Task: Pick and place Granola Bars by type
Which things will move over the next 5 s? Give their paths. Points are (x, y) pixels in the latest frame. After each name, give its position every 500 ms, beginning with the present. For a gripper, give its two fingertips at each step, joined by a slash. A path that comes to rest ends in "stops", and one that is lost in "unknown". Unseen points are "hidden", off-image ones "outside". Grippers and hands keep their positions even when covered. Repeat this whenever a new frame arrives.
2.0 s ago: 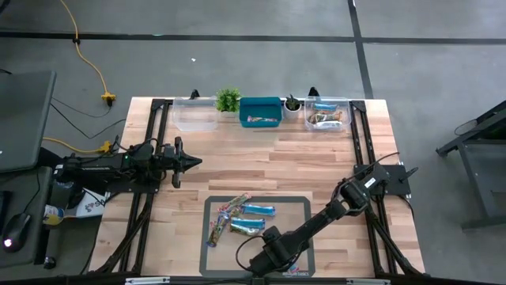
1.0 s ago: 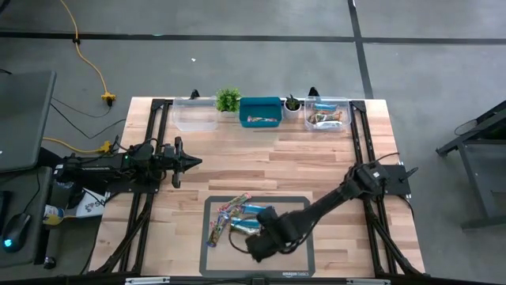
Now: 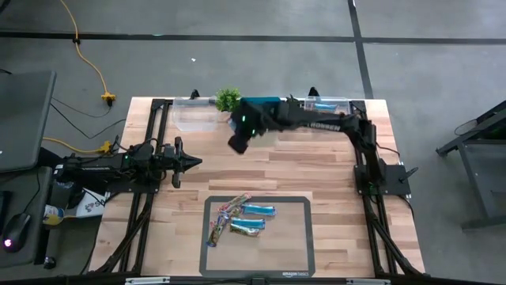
pink and blue granola bar: (241, 125) (250, 118) (259, 111) (259, 112) (258, 112) (258, 112) hidden (259, 112) stops
right gripper: (244, 127)/(246, 123) (253, 120)/(255, 116) (263, 113)/(263, 108) (263, 114)/(263, 107) (263, 116)/(263, 106) (262, 111)/(264, 99) (246, 151)/(247, 137) (242, 182)/(241, 169) (244, 192)/(241, 179) (244, 197)/(240, 185) (244, 201)/(239, 190)

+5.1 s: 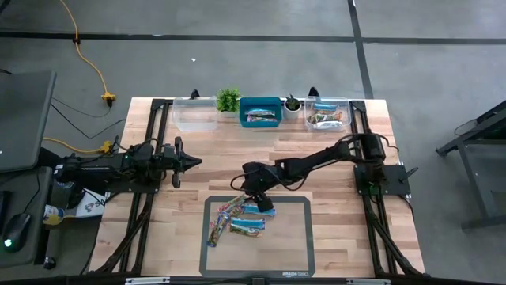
pink granola bar: (235, 203) (235, 203) (235, 203) (232, 199) (228, 195) (225, 192) (216, 177) (192, 167) (187, 106) (217, 70) (247, 69)
right gripper: (244, 202)/(239, 191) (241, 203)/(237, 194) (241, 202)/(239, 197) (239, 198)/(237, 193) (237, 194)/(235, 190) (235, 191)/(233, 186) (225, 177)/(224, 173) (210, 167)/(209, 162) (202, 117)/(205, 112) (228, 80)/(231, 76) (255, 75)/(257, 70)

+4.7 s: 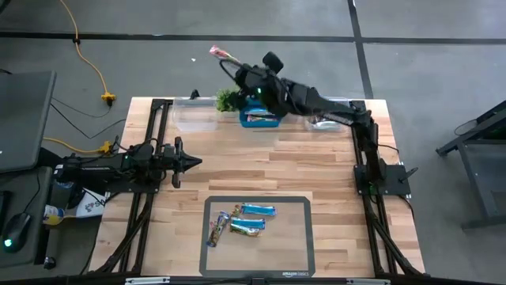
pink granola bar: (228, 59) (257, 75) (262, 99) (259, 111) stops
right gripper: (236, 68)/(240, 64) (265, 78)/(266, 73) (269, 101)/(269, 96) (267, 113)/(267, 107) (265, 114)/(265, 104) (256, 127)/(257, 114) (251, 175)/(252, 161) (255, 227)/(254, 213) (261, 241)/(260, 228) stops

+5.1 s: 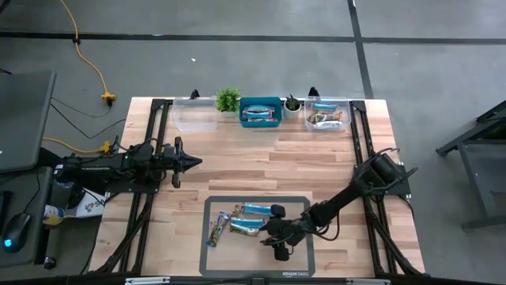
green and brown granola bar: (244, 230) (244, 230) (244, 230) (244, 230) (240, 232) (237, 233) (237, 234) (233, 224) (228, 214) (244, 175) (264, 123)
right gripper: (260, 242)/(259, 230) (259, 238)/(259, 226) (258, 236)/(258, 224) (256, 238)/(256, 225) (251, 241)/(253, 229) (246, 239)/(248, 230) (246, 237)/(247, 233) (242, 229)/(243, 224) (239, 220)/(240, 214) (253, 186)/(256, 180) (272, 139)/(277, 134)

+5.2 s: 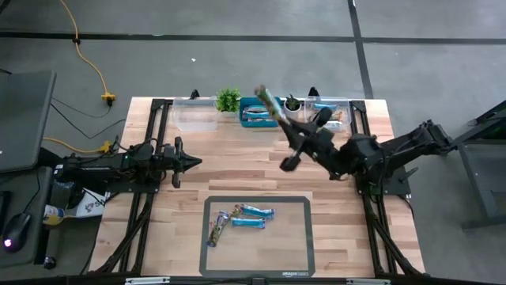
green and brown granola bar: (270, 104) (311, 73) (330, 59) (328, 64) (321, 75) hidden (328, 108) (329, 114) stops
right gripper: (277, 121)/(282, 117) (311, 88)/(316, 87) (327, 73)/(332, 72) (326, 74)/(332, 72) (320, 88)/(325, 85) (320, 104)/(324, 101) (328, 108)/(332, 104) (332, 113)/(334, 108) (333, 117)/(334, 112) (333, 118)/(337, 108) (333, 103)/(340, 94)

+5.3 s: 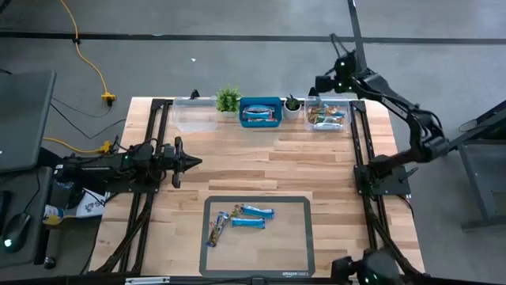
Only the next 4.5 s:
right gripper: (333, 94)/(342, 85) (306, 117)/(311, 108) (280, 140)/(280, 130) (266, 176)/(265, 165) (255, 215)/(255, 203) (260, 216)/(260, 204) (261, 218)/(261, 206) (261, 219)/(261, 208) stops

